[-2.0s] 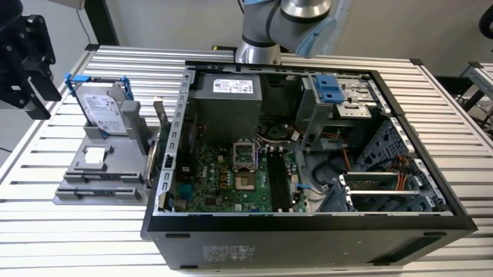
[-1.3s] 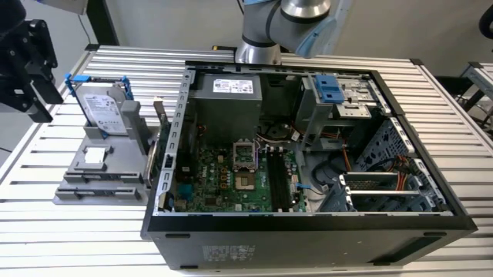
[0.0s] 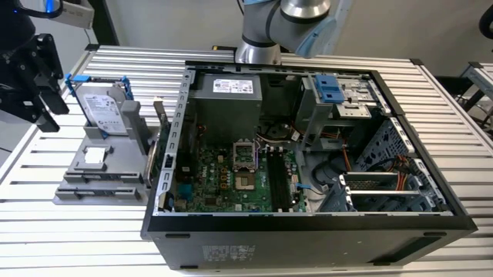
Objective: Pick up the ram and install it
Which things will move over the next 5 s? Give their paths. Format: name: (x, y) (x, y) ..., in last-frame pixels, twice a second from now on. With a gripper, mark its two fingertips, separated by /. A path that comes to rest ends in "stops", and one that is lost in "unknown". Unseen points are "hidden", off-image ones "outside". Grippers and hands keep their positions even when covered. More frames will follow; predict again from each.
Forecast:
gripper: (63, 93)/(39, 138) (66, 97)/(42, 142) (67, 101)/(45, 145) (70, 104)/(48, 149) (72, 108)/(50, 152) (73, 111)/(53, 155) (75, 113)/(54, 157) (76, 115)/(56, 159) (78, 119)/(59, 162) (80, 122)/(61, 165) (82, 125)/(64, 168)

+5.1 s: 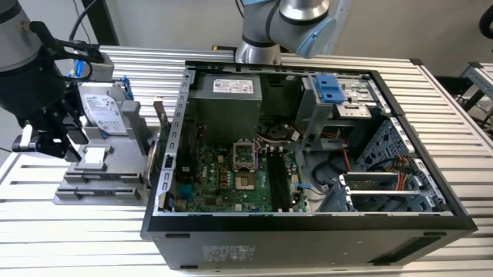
gripper: (82, 126)/(64, 169) (84, 129)/(66, 172) (86, 133)/(69, 175) (88, 136)/(71, 179) (90, 140)/(74, 182) (91, 143)/(76, 185) (93, 148)/(78, 189) (94, 151)/(79, 193) (96, 155)/(81, 196) (97, 158)/(83, 200) (99, 162)/(84, 203)

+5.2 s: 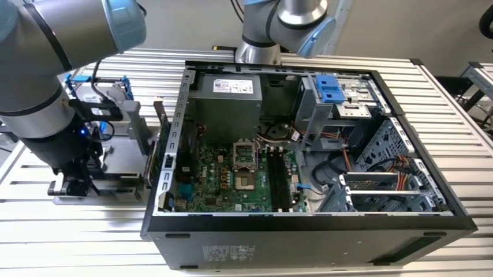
gripper: (100, 163)/(85, 204) (101, 166)/(86, 207) (103, 168)/(88, 209) (104, 170)/(89, 211) (104, 171)/(88, 212) (104, 171)/(89, 212) (99, 193)/(99, 193) stops

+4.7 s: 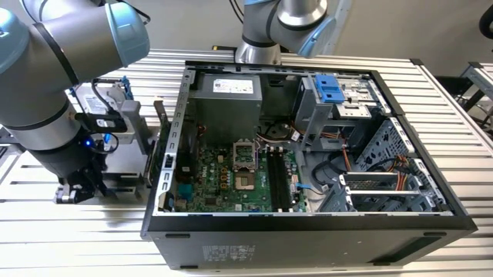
RAM stick: (98, 192) (97, 191) (96, 190) (94, 187) (91, 184) (89, 182) (86, 179) (83, 175) (80, 170) (77, 166) (74, 162)
gripper: (99, 193)/(99, 193) (99, 193)/(99, 193) (98, 191)/(98, 191) (96, 189)/(96, 189) (94, 187)/(94, 187) (92, 184)/(92, 184) (90, 180)/(90, 180) (87, 176)/(87, 176) (84, 172)/(84, 172) (80, 168)/(80, 168) (77, 163)/(77, 163)

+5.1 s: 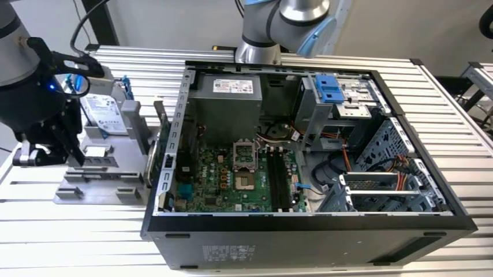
RAM stick: (73, 162) (70, 156) (66, 151) (62, 146) (59, 140) (55, 135) (51, 130) (47, 124) (44, 121) stops
gripper: (76, 162)/(76, 162) (73, 157)/(73, 157) (69, 153)/(69, 153) (66, 148)/(66, 148) (62, 142)/(62, 142) (58, 137)/(58, 137) (54, 131)/(54, 131) (50, 126)/(50, 126) (47, 121)/(47, 121) stops

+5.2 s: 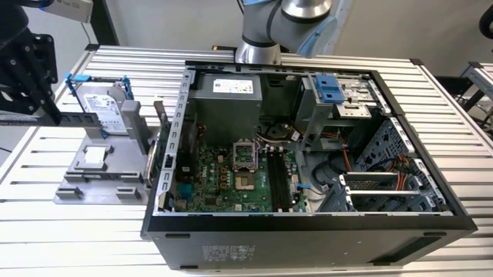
RAM stick: (49, 119) (56, 119) (63, 120) (71, 120) (78, 120) (87, 120) (95, 120) (105, 120) (113, 120) (120, 120) (127, 120)
gripper: (51, 121)/(51, 121) (58, 121)/(58, 121) (66, 121)/(66, 121) (75, 121)/(75, 121) (83, 121)/(83, 121) (92, 121)/(92, 121) (101, 122)/(101, 122) (109, 122)/(109, 122) (118, 122)/(118, 122) (125, 122)/(125, 122) (131, 122)/(131, 122)

